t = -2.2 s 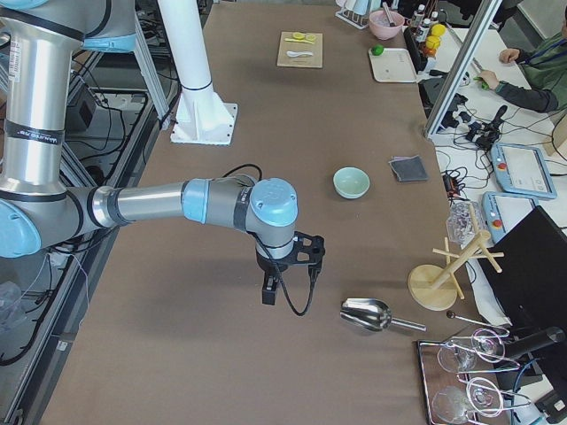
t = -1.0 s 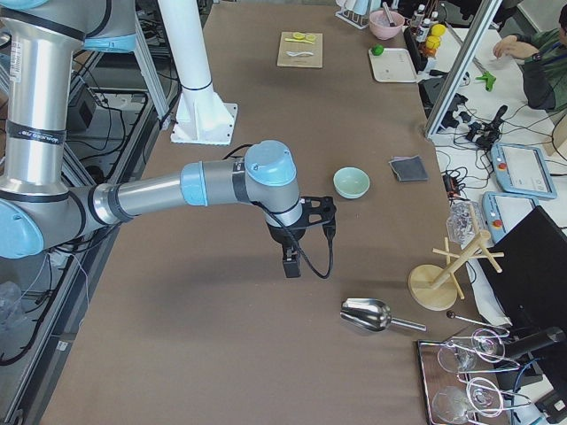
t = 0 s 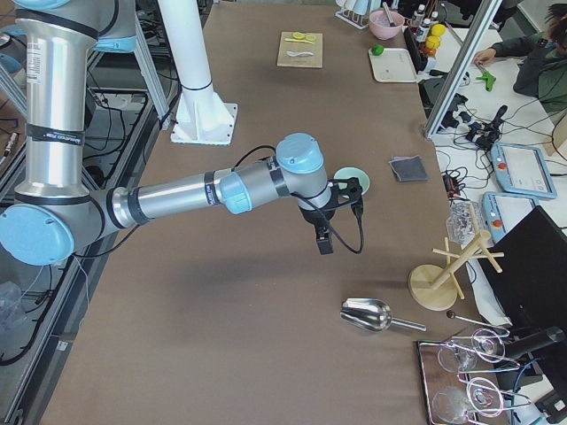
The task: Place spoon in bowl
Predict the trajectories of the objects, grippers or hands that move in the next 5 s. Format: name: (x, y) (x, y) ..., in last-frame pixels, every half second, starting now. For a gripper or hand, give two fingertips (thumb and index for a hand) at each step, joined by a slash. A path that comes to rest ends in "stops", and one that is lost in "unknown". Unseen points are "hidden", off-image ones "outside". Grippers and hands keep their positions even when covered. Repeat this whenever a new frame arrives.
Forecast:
mint green bowl: (352, 182) (352, 182) (352, 182) (352, 182) (350, 179) (347, 156) (331, 136) (312, 121) hidden hidden hidden
right gripper: (327, 254)/(324, 244) (339, 221)/(336, 214) (340, 204)/(341, 198) (333, 196)/(340, 191) (333, 190)/(340, 186) (331, 166)/(336, 162) (316, 143)/(322, 140) (299, 124)/(305, 122) (311, 144)/(315, 140) (330, 172)/(331, 166) (341, 196)/(340, 188)
left gripper: outside outside outside outside outside outside outside (330, 11)/(329, 8) (324, 21)/(323, 18) (317, 33)/(316, 29) (311, 43)/(310, 39)
hand on the right: (549, 34)/(553, 29) (558, 27)/(562, 22) (557, 25)/(561, 20) (551, 26)/(553, 21) (548, 29)/(551, 24) (547, 29)/(550, 25) (549, 28)/(551, 23) stops

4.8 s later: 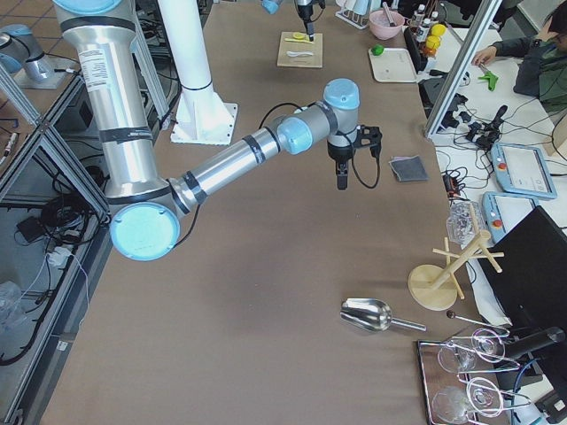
white spoon: (299, 54) (299, 54) (299, 54) (299, 54) (301, 55) (305, 70) (309, 94) (313, 117) stops
right gripper: (342, 189)/(341, 182) (339, 207)/(339, 199) (337, 224)/(336, 216) (336, 233)/(335, 224) (336, 233)/(335, 224) (335, 234)/(334, 225) (332, 236)/(332, 227) (331, 237)/(330, 228) (331, 237)/(330, 228) (324, 256)/(323, 246) (317, 266)/(317, 256)
left gripper: (312, 41)/(311, 37) (309, 46)/(308, 43) (305, 52)/(305, 49) (304, 55)/(303, 52) (306, 55)/(306, 53) (310, 67)/(310, 64) (315, 86)/(315, 83) (320, 101)/(319, 97) (316, 81)/(315, 78) (321, 37)/(320, 34) outside

